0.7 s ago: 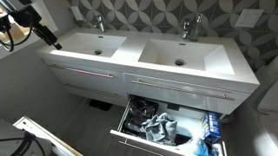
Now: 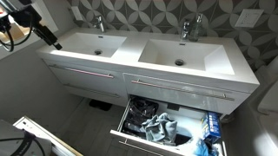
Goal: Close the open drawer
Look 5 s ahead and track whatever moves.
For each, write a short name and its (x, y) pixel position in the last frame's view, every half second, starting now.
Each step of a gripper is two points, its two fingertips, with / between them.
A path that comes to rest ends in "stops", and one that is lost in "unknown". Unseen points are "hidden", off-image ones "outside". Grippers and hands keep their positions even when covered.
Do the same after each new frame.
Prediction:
gripper: (61, 48)/(53, 44) (71, 58)/(64, 52) (97, 85)/(92, 74) (113, 106)/(110, 94) (125, 124)/(123, 111) (133, 139)/(131, 125) (134, 141)/(133, 128) (140, 148)/(141, 142) (143, 151)/(143, 150) (145, 151)/(145, 151) (147, 148)/(147, 148)

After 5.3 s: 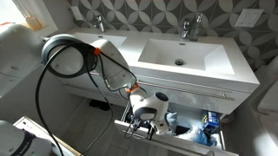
white drawer with metal handle: (170, 127) (172, 120) (173, 117) (173, 115) (173, 115) (173, 115) (174, 113) (174, 111) stops
gripper: (149, 140)/(149, 140) (151, 126)/(151, 126) (148, 121)/(148, 120) (149, 120)/(149, 120) (151, 118)/(151, 118) (152, 118)/(152, 118) (153, 114)/(153, 114) (153, 110)/(153, 110) (154, 106)/(154, 106) (149, 114)/(149, 114) (134, 112)/(134, 111)

